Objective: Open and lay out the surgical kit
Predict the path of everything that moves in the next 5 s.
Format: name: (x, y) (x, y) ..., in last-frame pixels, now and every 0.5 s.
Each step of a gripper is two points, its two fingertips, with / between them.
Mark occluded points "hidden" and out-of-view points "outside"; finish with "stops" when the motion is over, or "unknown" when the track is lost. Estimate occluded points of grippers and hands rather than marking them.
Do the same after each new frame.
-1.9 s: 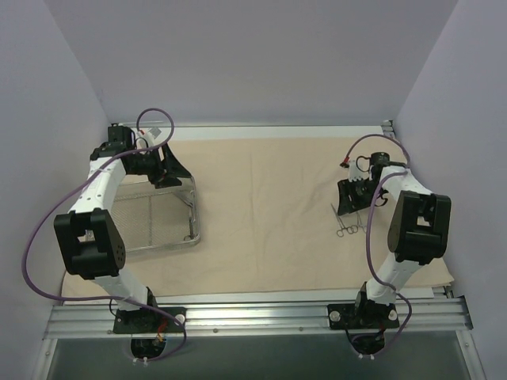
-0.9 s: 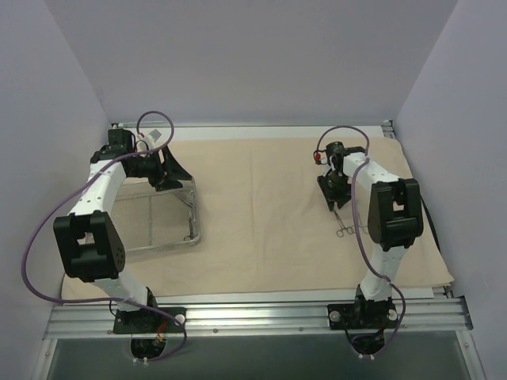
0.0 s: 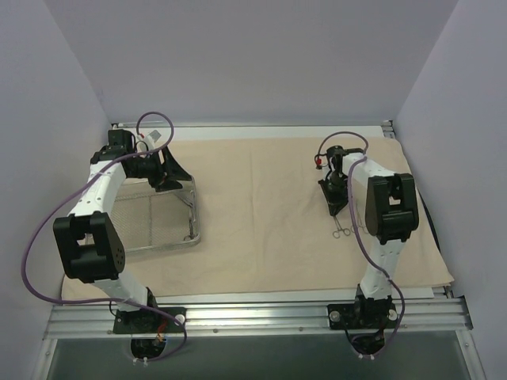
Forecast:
robot's left gripper: (183, 185)/(191, 177) (183, 185)/(191, 177) (182, 185)/(191, 177) (182, 188)/(191, 179) (176, 189)/(187, 180) (172, 199)/(183, 194) (176, 206)/(186, 201) (181, 226)/(191, 222) (181, 233)/(191, 229) (186, 232)/(186, 232) (179, 226)/(181, 225)
robot's right gripper: (332, 214)/(336, 214) (334, 213)/(337, 213) (335, 208)/(339, 207) (334, 206)/(337, 206) (329, 203)/(339, 202) (306, 154)/(335, 153) (303, 147)/(326, 150) (304, 156)/(326, 159) (306, 156)/(328, 158) (305, 162)/(328, 165) (304, 166)/(326, 169)

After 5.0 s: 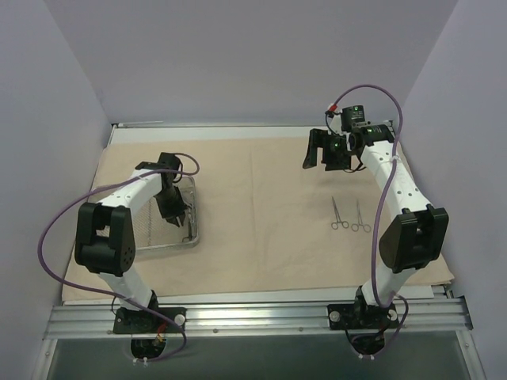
steel surgical scissors: (189, 226) (189, 226) (189, 226) (185, 222) (181, 199) (209, 187) (220, 188) (229, 189) stops
robot's left gripper: (180, 225)/(182, 225) (186, 230)/(193, 228) (185, 232)/(190, 230) (181, 225)/(181, 225) (180, 194)/(180, 194) (203, 179)/(203, 179) (198, 182)/(200, 181) (181, 185)/(186, 184) (175, 193)/(180, 191) (170, 195)/(175, 193) (170, 197)/(175, 194)
robot's right gripper: (304, 166)/(326, 169) (304, 167)/(326, 168) (304, 167)/(327, 168) (304, 166)/(326, 168) (278, 156)/(296, 158) (227, 156)/(240, 157) (229, 166)/(242, 166) (220, 196)/(231, 192) (226, 191)/(234, 188) (225, 195)/(232, 192) (228, 195)/(233, 192)

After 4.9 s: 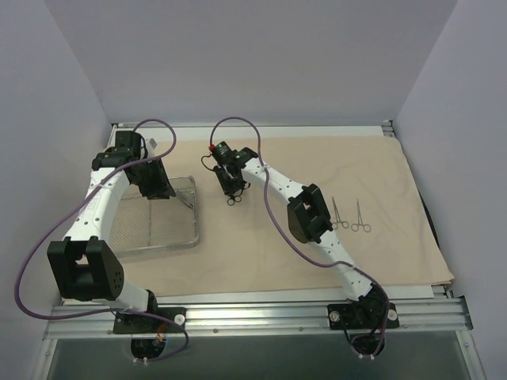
robot's left gripper: (170, 196)/(175, 194) (166, 199)/(172, 196) (166, 198)/(172, 196) (168, 197)/(173, 194) (168, 197)/(174, 195) (168, 198)/(173, 195) (166, 198)/(171, 195) (165, 198)/(173, 194) (159, 202)/(180, 191) stops
robot's right gripper: (228, 195)/(233, 192) (229, 195)/(233, 193) (240, 182)/(242, 181) (248, 176)/(257, 173) (235, 203)/(244, 199) (237, 199)/(245, 195) (235, 194)/(242, 191) (239, 200)/(245, 197) stops

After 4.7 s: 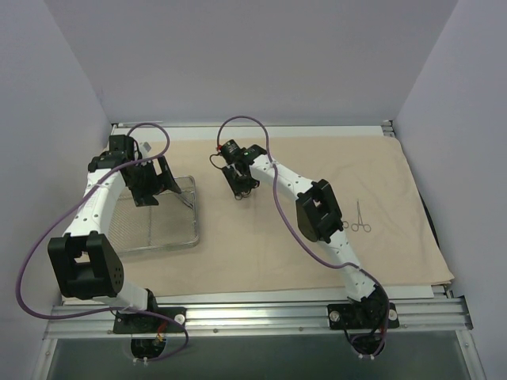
steel surgical scissors: (237, 188) (237, 188) (238, 189) (244, 196) (245, 198) (245, 198) (245, 198) (246, 197) (255, 181) (314, 180) (322, 205)
robot's right gripper: (238, 195)/(245, 192) (240, 197)/(243, 195) (242, 198)/(245, 197) (260, 204)/(262, 203) (243, 193)/(254, 188) (242, 201)/(251, 196) (244, 201)/(249, 199) (246, 200)/(249, 198) (254, 185)/(258, 183) (315, 185)/(319, 184) (321, 210)/(325, 210)

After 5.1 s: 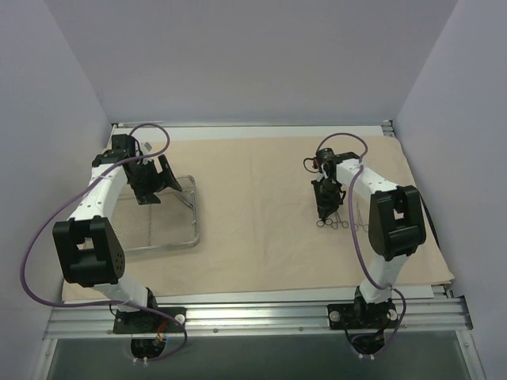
thin steel tweezers: (185, 199) (185, 199) (185, 199) (185, 199) (185, 199) (185, 199) (177, 199) (170, 198) (175, 217) (178, 219) (179, 220)
dark slim steel tweezers: (185, 200) (185, 200) (185, 200) (185, 200) (185, 200) (185, 200) (177, 199) (170, 197) (176, 215) (180, 217) (181, 217)
robot's left gripper: (161, 201)/(181, 189) (160, 200)/(180, 189) (160, 201)/(179, 189) (159, 201)/(180, 189) (172, 201)/(186, 192) (175, 209)/(189, 196) (177, 204)/(180, 202) (168, 197)/(170, 197) (166, 213)/(178, 207) (163, 208)/(174, 203) (168, 213)/(180, 207)
robot's right gripper: (321, 217)/(325, 216) (318, 219)/(322, 219) (315, 220)/(322, 220) (309, 181)/(322, 181) (307, 183)/(321, 183) (308, 189)/(322, 189) (307, 188)/(321, 188) (294, 182)/(307, 181) (244, 177)/(255, 176) (245, 189)/(256, 188) (247, 188)/(258, 187)

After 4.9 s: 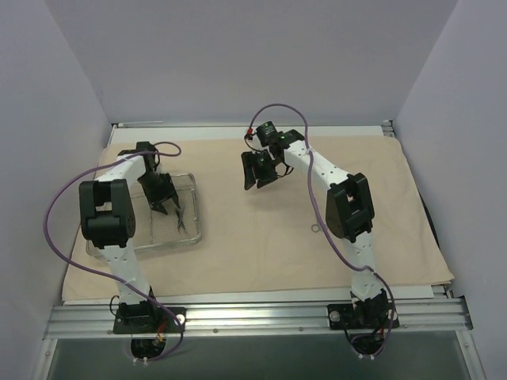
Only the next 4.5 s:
thin steel tweezers: (180, 219) (177, 221) (165, 208) (173, 185) (218, 190) stops
robot's left gripper: (168, 213)/(179, 207) (171, 214)/(175, 212) (161, 203)/(161, 203) (169, 176)/(169, 176) (204, 162)/(204, 162) (200, 166)/(205, 164) (179, 179)/(191, 175) (176, 185)/(188, 181) (176, 187)/(189, 183) (172, 187)/(184, 182)
robot's right gripper: (246, 188)/(258, 187) (249, 190)/(260, 187) (250, 189)/(261, 187) (236, 179)/(246, 177) (211, 172)/(219, 169) (219, 174)/(230, 171) (215, 192)/(226, 187) (218, 191)/(227, 187) (213, 195)/(222, 190) (213, 197)/(221, 193)

